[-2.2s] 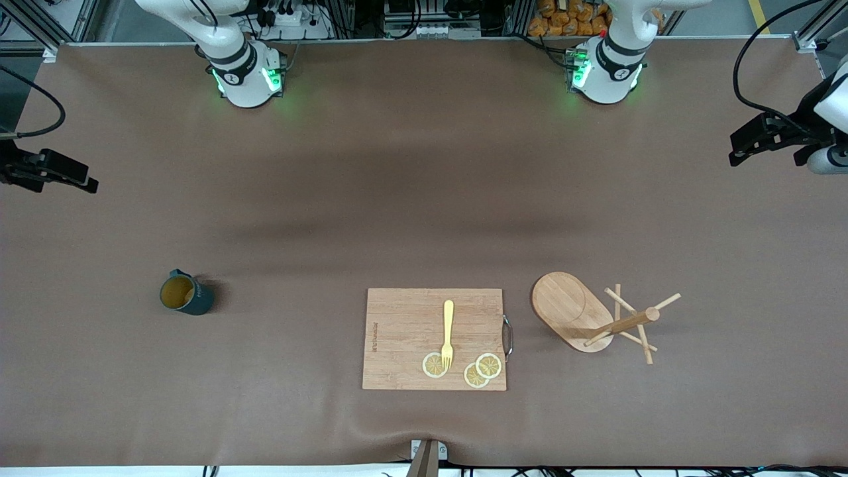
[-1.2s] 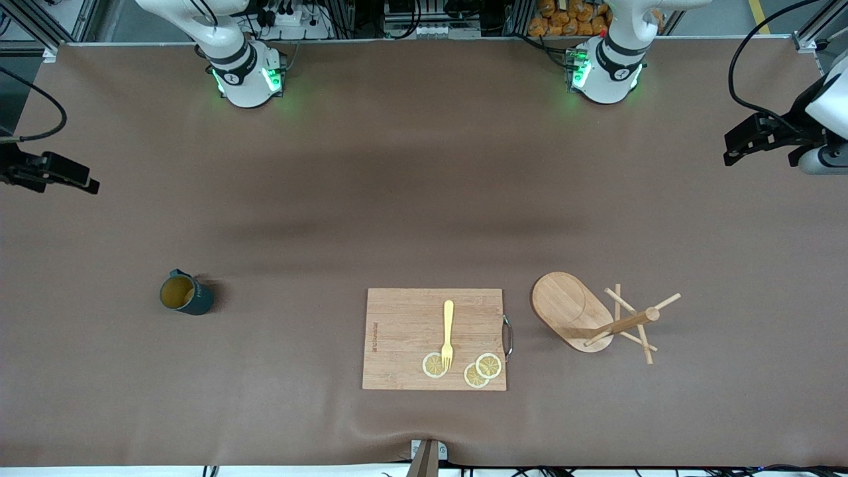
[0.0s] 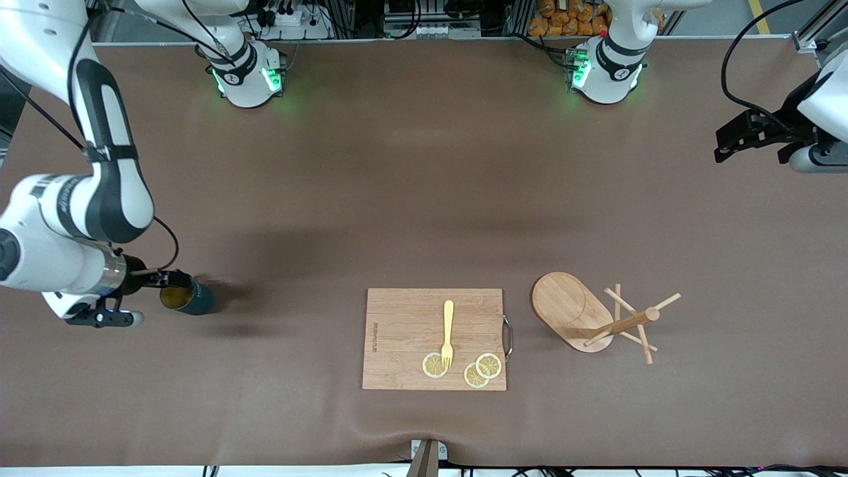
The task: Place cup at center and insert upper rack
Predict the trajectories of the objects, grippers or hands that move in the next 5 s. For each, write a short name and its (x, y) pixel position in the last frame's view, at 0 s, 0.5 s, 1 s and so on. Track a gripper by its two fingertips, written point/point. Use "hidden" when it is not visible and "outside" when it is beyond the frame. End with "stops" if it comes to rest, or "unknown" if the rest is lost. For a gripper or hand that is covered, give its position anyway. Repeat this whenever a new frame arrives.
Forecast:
dark teal mug: (186, 293) (186, 293) (186, 293) (188, 293) (195, 292) (221, 291) (282, 279) (339, 250) (390, 216) (436, 185) (439, 191)
robot's left gripper: (719, 158)/(777, 159) (715, 160)/(772, 160) (712, 165)/(769, 165) (719, 164)/(777, 163) (718, 161)/(777, 161) (722, 157)/(781, 156) (730, 144)/(791, 143) (743, 133)/(806, 131) (741, 139)/(802, 136) (720, 153)/(778, 152) (726, 155)/(784, 153)
robot's right gripper: (146, 281)/(185, 282) (167, 294)/(203, 295) (180, 294)/(211, 294) (197, 293)/(206, 293) (201, 291)/(203, 291) (228, 292)/(229, 291) (284, 277)/(286, 277) (361, 244)/(363, 243) (410, 207)/(412, 206) (445, 176)/(447, 175) (450, 181)/(451, 180)

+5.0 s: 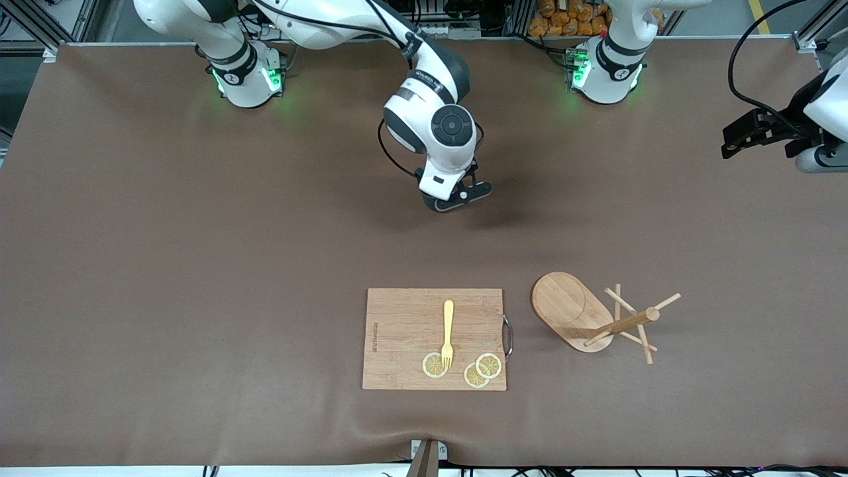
robot's left gripper: (725, 155)/(784, 153) (729, 160)/(788, 158) (732, 161)/(790, 159) (732, 156)/(792, 154) (728, 144)/(789, 142) (731, 129)/(792, 123) (682, 113)/(741, 102) (662, 106)/(720, 92) (577, 100)/(631, 84) (494, 115)/(538, 91) (437, 142)/(468, 116)
robot's right gripper: (449, 180)/(451, 180) (455, 181)/(457, 180) (454, 182)/(456, 181) (451, 186)/(455, 185) (447, 189)/(463, 186) (448, 192)/(478, 186) (412, 199)/(452, 195) (251, 202)/(301, 206) (31, 216)/(89, 217) (29, 192)/(83, 195) (20, 178)/(77, 183)

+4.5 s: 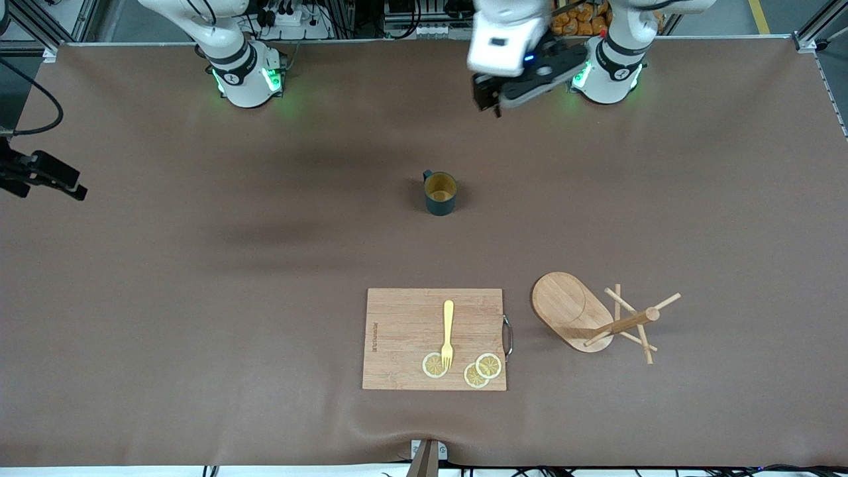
robot's left gripper: (500, 112)/(546, 88) (439, 140)/(471, 114) (424, 140)/(450, 115) (411, 140)/(437, 118) (411, 157)/(438, 139) (409, 161)/(436, 144) (410, 167)/(437, 150) (414, 179)/(441, 164) (414, 180)/(439, 166) (421, 179)/(437, 170) (426, 183)/(441, 173)
robot's right gripper: (27, 195)/(80, 198) (19, 179)/(76, 183) (39, 180)/(93, 183) (52, 180)/(102, 182) (54, 180)/(104, 182) (51, 180)/(102, 182) (50, 180)/(102, 182) (49, 181)/(102, 181) (58, 177)/(111, 175) (56, 177)/(109, 176) (60, 183)/(111, 183)

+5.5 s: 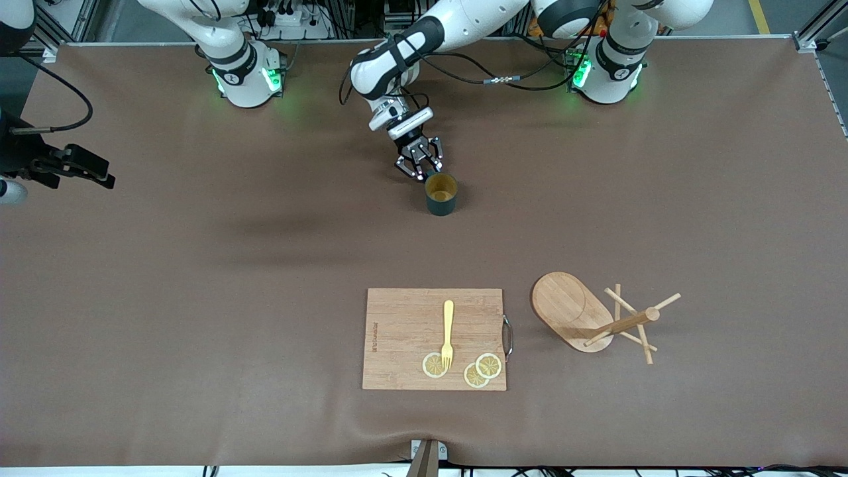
dark teal mug: (440, 193) (445, 197) (445, 194) (442, 187) (446, 178) (457, 180) (487, 201) (525, 225) (560, 250) (582, 274) (589, 291)
robot's left gripper: (430, 186)/(442, 178) (436, 189)/(442, 185) (435, 189)/(441, 185) (430, 181)/(436, 176) (428, 167)/(434, 162) (438, 164)/(444, 158) (469, 183)/(474, 175) (513, 208)/(517, 199) (558, 235)/(560, 225) (587, 263)/(588, 252) (596, 280)/(595, 268)

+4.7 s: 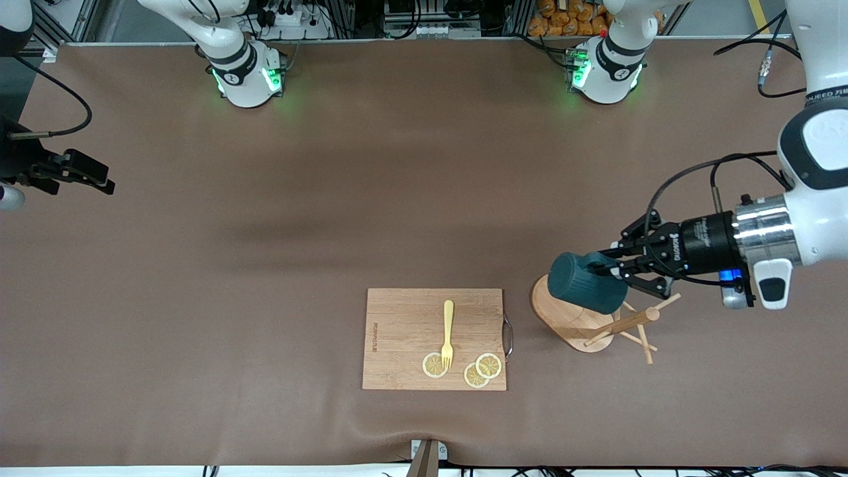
dark teal mug: (587, 282) (590, 296) (588, 303) (587, 301) (588, 294) (590, 289) (595, 292) (601, 295) stops
robot's left gripper: (596, 270)/(595, 259) (601, 287)/(600, 275) (601, 296)/(600, 285) (599, 296)/(598, 285) (602, 283)/(603, 272) (602, 281)/(603, 271) (610, 286)/(610, 276) (615, 289)/(615, 278) stops
robot's right gripper: (59, 190)/(111, 189) (58, 190)/(110, 189) (60, 192)/(112, 192) (59, 192)/(111, 191) (52, 189)/(105, 188) (58, 166)/(110, 167) (54, 156)/(106, 157) stops

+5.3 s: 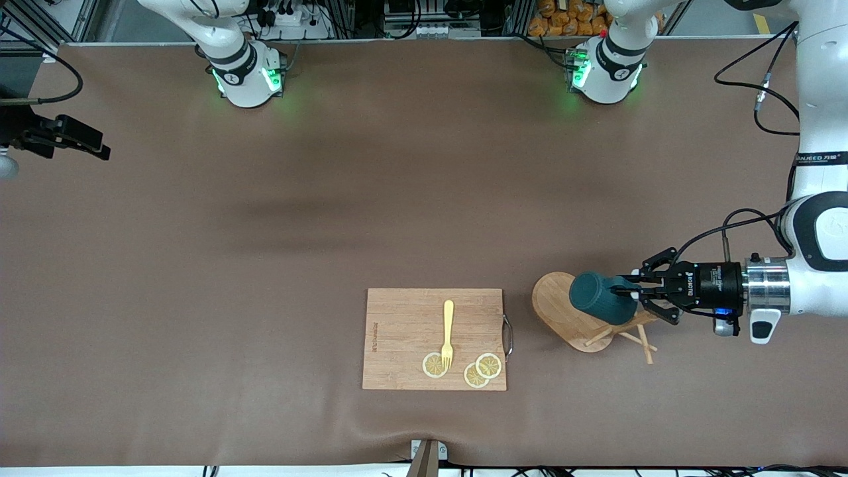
robot's left gripper: (617, 291)/(617, 281) (622, 293)/(622, 283) (626, 306)/(626, 272) (633, 313)/(632, 268) (661, 310)/(656, 262) (680, 293)/(676, 245) (664, 266)/(672, 223) (654, 254)/(673, 214) (651, 246)/(675, 210) (658, 231)/(692, 200) (673, 220)/(715, 195)

